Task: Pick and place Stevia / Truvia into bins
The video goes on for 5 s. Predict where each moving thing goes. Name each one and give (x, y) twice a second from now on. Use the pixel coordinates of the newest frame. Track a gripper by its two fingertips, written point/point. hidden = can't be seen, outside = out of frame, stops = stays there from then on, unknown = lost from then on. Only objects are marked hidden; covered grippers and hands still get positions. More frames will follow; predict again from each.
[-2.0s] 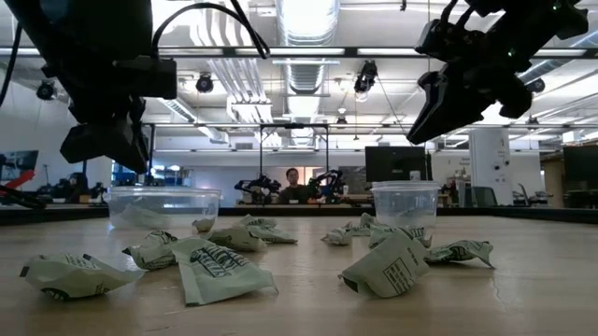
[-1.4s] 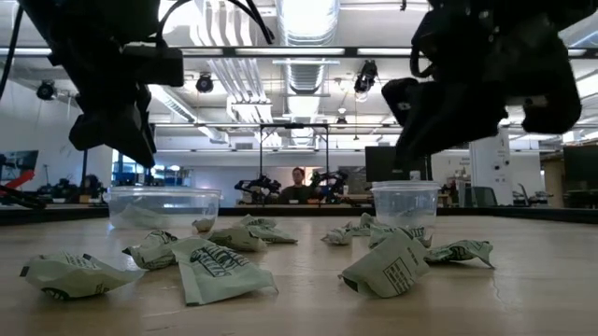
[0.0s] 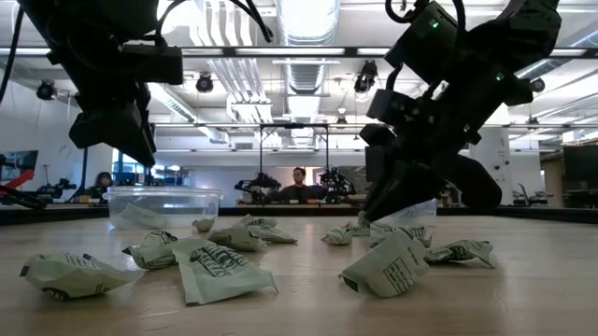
crumpled green sweetener packet: (366, 220) (364, 219) (355, 178) (397, 154) (403, 174) (402, 202) (402, 207) stops
crumpled green sweetener packet: (257, 222) (257, 222) (257, 222) (257, 222) (257, 222) (257, 222) (257, 222) (257, 222) (258, 223) (260, 215) (267, 172)
robot's left gripper: (152, 149)/(151, 160) (152, 150)/(151, 160) (152, 150)/(151, 160) (153, 150)/(152, 161) (154, 149)/(154, 160) (187, 145)/(185, 154) (244, 153)/(238, 163) (259, 195)/(255, 204) (260, 222)/(254, 230) (259, 221)/(259, 222) (266, 171)/(266, 171)
robot's right gripper: (367, 218)/(365, 215) (365, 215)/(364, 215) (357, 167)/(357, 167) (398, 147)/(398, 147) (402, 164)/(402, 163) (403, 163)/(401, 157) (404, 157)/(401, 153) stops

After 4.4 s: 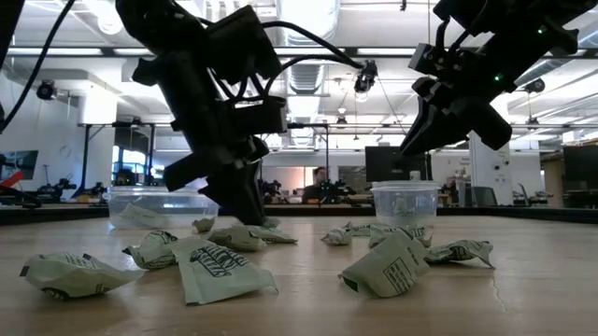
crumpled green sweetener packet: (259, 223) (266, 180) (204, 149) (172, 160) (169, 190) (170, 217) stops
robot's left gripper: (257, 223)/(256, 225) (266, 187)/(266, 187) (203, 141)/(203, 142) (170, 158)/(170, 159) (167, 160)/(167, 165) stops
robot's right gripper: (404, 155)/(402, 152) (404, 155)/(402, 152) (406, 156)/(404, 154) (406, 157)/(404, 154) (406, 157)/(404, 155) (412, 143)/(407, 143) (404, 169)/(396, 169) (369, 214)/(355, 208) (371, 219)/(358, 213) (376, 223)/(363, 218) (380, 226)/(367, 221)

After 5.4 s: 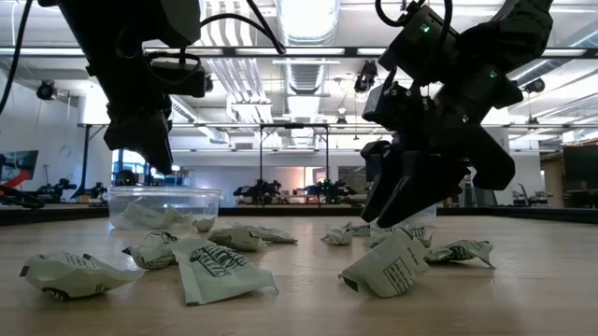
crumpled green sweetener packet: (358, 230) (358, 230) (358, 230) (358, 230) (357, 230) (355, 230) (356, 230) (359, 221) (366, 197) (390, 153) (409, 165)
round clear plastic tub: (406, 203) (406, 203) (406, 203) (406, 203) (408, 201) (413, 202) stops
robot's right gripper: (380, 226)/(367, 221) (379, 225)/(366, 220) (378, 224)/(365, 219) (370, 216)/(357, 212) (371, 221)/(359, 216) (363, 236)/(351, 230) (369, 237)/(359, 233) (363, 232)/(360, 231) (367, 198)/(364, 197) (395, 148)/(393, 147) (411, 169)/(411, 168)

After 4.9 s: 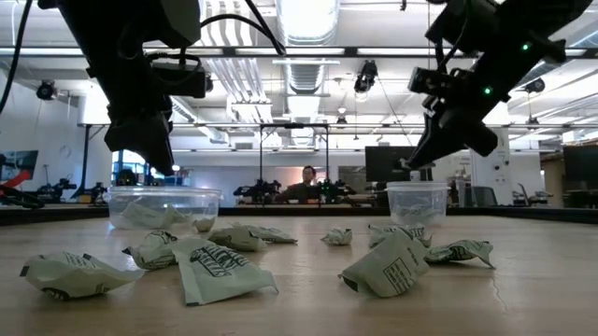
crumpled green sweetener packet: (409, 164) (408, 169) (409, 184) (411, 198) (411, 204) stops
crumpled green sweetener packet: (204, 225) (204, 225) (204, 225) (204, 225) (204, 225) (204, 225) (204, 225) (206, 225) (209, 225) (210, 223) (224, 213)
robot's left gripper: (170, 162)/(170, 170) (170, 162)/(170, 170) (170, 162)/(170, 170) (189, 157)/(188, 164) (222, 160)/(213, 169) (225, 188)/(211, 198) (216, 208)/(202, 216) (214, 213)/(200, 220) (210, 218)/(197, 225) (205, 221)/(202, 223) (213, 216)/(213, 216)
robot's right gripper: (412, 166)/(411, 165) (411, 172)/(411, 170) (411, 171)/(409, 166) (415, 138)/(413, 135) (422, 127)/(419, 125) stops

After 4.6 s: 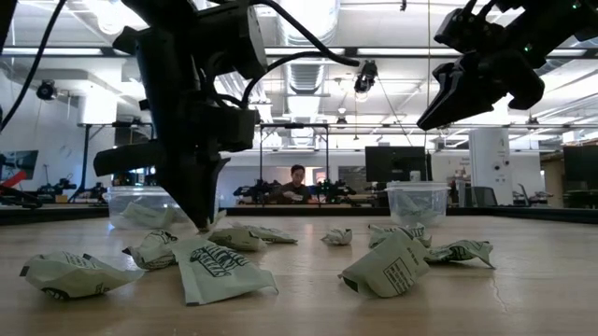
crumpled green sweetener packet: (210, 222) (227, 211) (212, 179) (186, 169) (160, 182) (160, 195) (161, 211) stops
robot's left gripper: (204, 221)/(202, 222) (220, 212)/(220, 212) (229, 169)/(229, 169) (180, 165)/(180, 165) (157, 180)/(157, 180) (162, 176)/(157, 181) (178, 147)/(175, 149) (211, 113)/(208, 114) (207, 108)/(203, 109) stops
robot's right gripper: (422, 128)/(420, 127) (422, 129)/(420, 128) (422, 129)/(420, 128) (423, 130)/(421, 129) (423, 130)/(421, 129) (423, 130)/(421, 129) (432, 105)/(427, 107) (471, 85)/(460, 88) (437, 160)/(423, 160) (428, 220)/(399, 215) (430, 229)/(406, 225)

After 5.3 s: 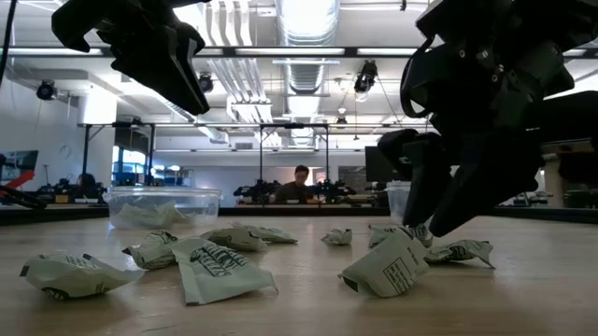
crumpled green sweetener packet: (400, 236) (397, 231) (401, 216) (403, 170) (410, 143) (416, 172) (418, 187) (420, 202) stops
robot's left gripper: (205, 110)/(200, 111) (205, 110)/(200, 111) (204, 111)/(200, 112) (205, 111)/(201, 112) (209, 108)/(205, 109) (210, 107)/(206, 109) (211, 107)/(206, 108) (231, 119)/(226, 121) (241, 170)/(237, 174) (247, 201)/(243, 206) (252, 206)/(248, 211)
robot's right gripper: (432, 233)/(411, 228) (426, 235)/(416, 233) (417, 231)/(417, 231) (412, 174)/(412, 174) (415, 147)/(415, 147) (421, 176)/(421, 176) (419, 175)/(417, 172) (418, 149)/(414, 146) (428, 125)/(422, 124) stops

